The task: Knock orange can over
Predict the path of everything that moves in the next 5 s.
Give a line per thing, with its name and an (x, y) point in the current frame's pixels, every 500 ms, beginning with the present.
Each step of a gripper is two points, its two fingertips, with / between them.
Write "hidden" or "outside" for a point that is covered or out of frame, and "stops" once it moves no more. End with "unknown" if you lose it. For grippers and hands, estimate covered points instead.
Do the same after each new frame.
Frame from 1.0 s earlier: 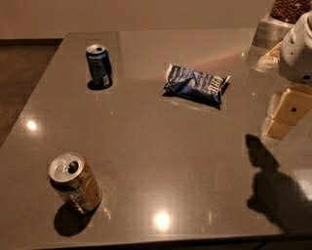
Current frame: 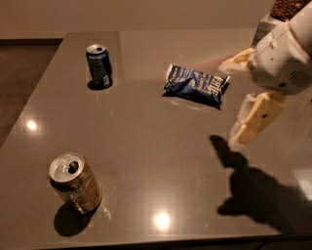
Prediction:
orange can: (77, 183) (77, 183) (77, 183) (77, 183) (77, 183) (77, 183) (77, 183) (82, 164) (100, 145) (131, 132) (162, 118)
robot gripper: (234, 147)/(219, 68) (190, 160)/(176, 72) (142, 183)/(129, 84) (103, 205)/(93, 100) (89, 212)/(83, 113) (76, 219)/(72, 126) (68, 213)/(66, 139) (76, 182)/(78, 143) (95, 162)/(97, 125) (127, 147)/(127, 114) (160, 132)/(158, 103)

